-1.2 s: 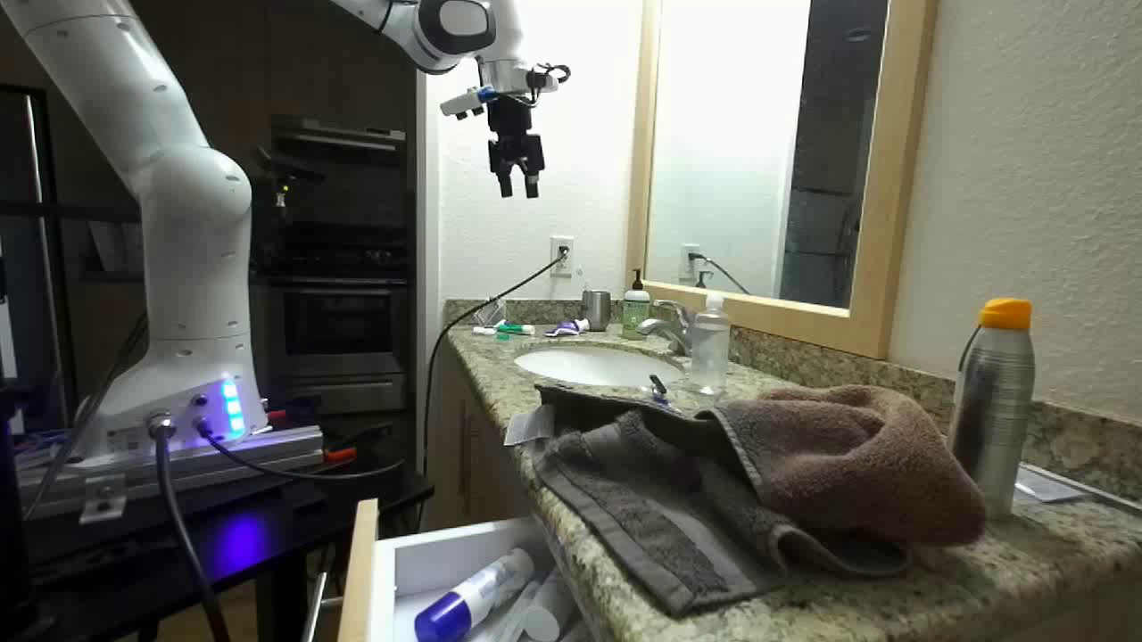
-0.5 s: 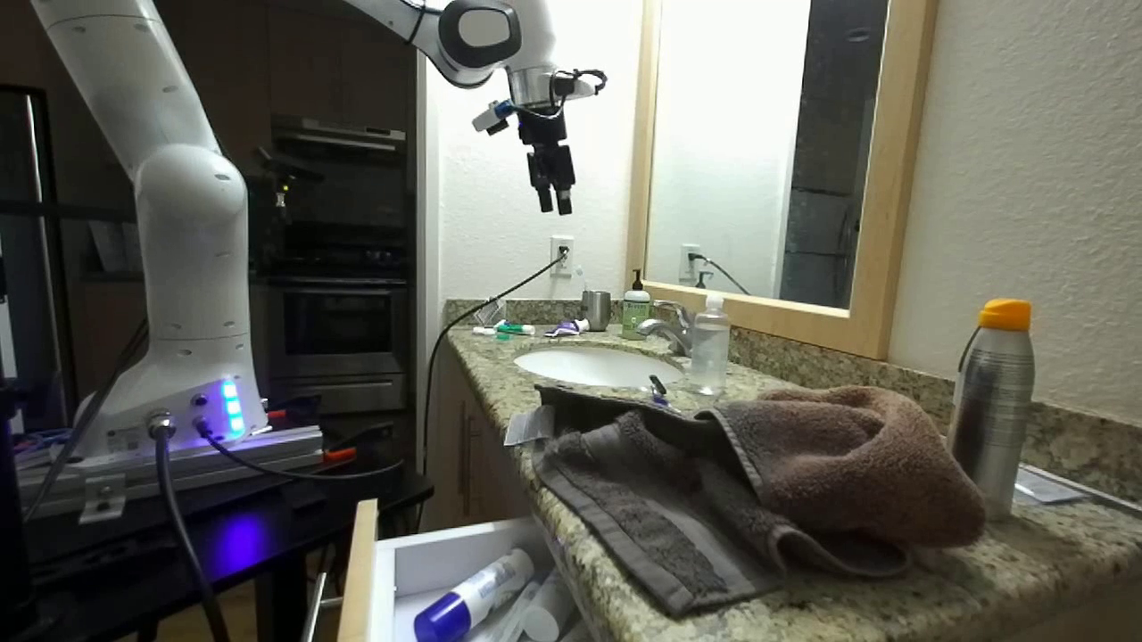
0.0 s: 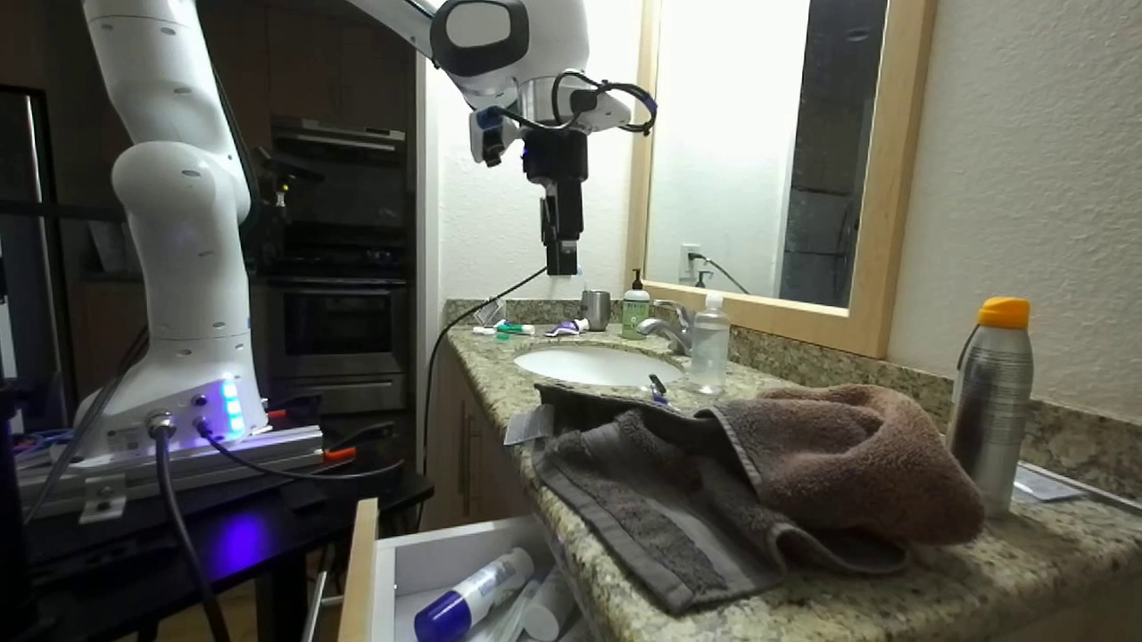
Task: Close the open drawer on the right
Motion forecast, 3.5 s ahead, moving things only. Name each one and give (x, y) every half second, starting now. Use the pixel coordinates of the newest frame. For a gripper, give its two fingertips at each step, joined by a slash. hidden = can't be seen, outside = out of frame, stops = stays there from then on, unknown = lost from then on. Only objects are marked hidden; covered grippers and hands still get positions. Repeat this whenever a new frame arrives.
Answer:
gripper: (570, 275)/(556, 276) (573, 275)/(558, 278) (543, 358)/(527, 364) (473, 469)/(446, 468) (483, 517)/(441, 512) (459, 559)/(398, 538) outside outside

